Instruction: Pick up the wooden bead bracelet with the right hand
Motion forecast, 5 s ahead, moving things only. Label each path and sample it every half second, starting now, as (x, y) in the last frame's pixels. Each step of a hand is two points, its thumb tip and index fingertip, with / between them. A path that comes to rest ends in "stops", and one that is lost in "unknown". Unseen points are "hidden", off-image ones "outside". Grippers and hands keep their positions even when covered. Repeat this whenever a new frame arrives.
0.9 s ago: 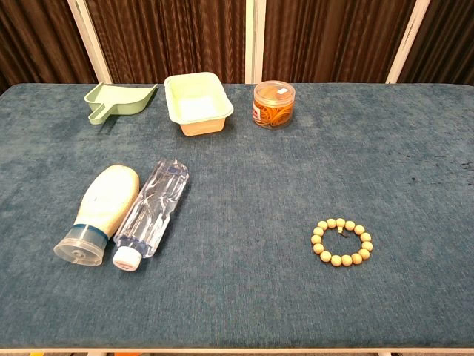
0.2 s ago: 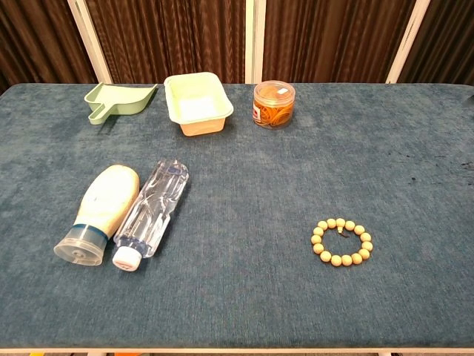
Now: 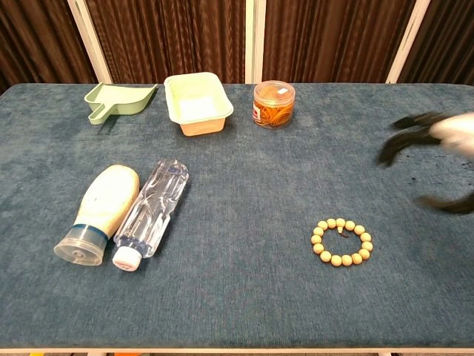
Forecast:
wooden bead bracelet: (341, 242) (341, 242) (339, 243) (359, 169) (410, 112) (427, 130) (417, 111) (404, 93) (397, 88) (394, 92) (394, 96)
robot hand: (416, 200)/(383, 165) (328, 229)/(305, 214) (318, 241)/(306, 236) (364, 166)/(351, 163) (424, 106)/(414, 100) (434, 121)/(428, 115) (423, 97)/(424, 97) (442, 45)/(404, 77) (436, 29)/(399, 72) (419, 43)/(400, 77) (417, 51)/(408, 85)

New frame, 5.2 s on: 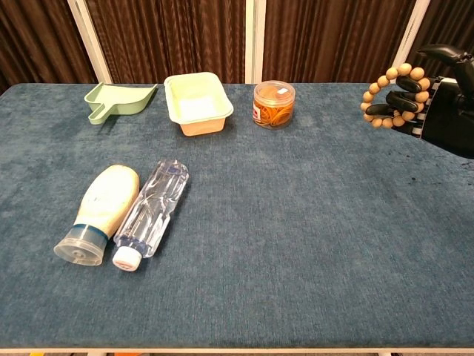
wooden bead bracelet: (395, 96) (397, 96) (395, 97) (392, 99) (386, 91) (389, 93) (400, 87) (408, 85) (404, 83) (400, 79) (398, 88)
robot hand: (418, 51)/(415, 88) (404, 69)/(418, 88) (407, 62)/(415, 90) (411, 71)/(413, 89) (412, 76)/(394, 78) (421, 62)/(384, 80) (442, 33)/(403, 73) (438, 45)/(420, 71) (429, 57)/(421, 70) (437, 70)/(402, 63) (433, 66)/(383, 74)

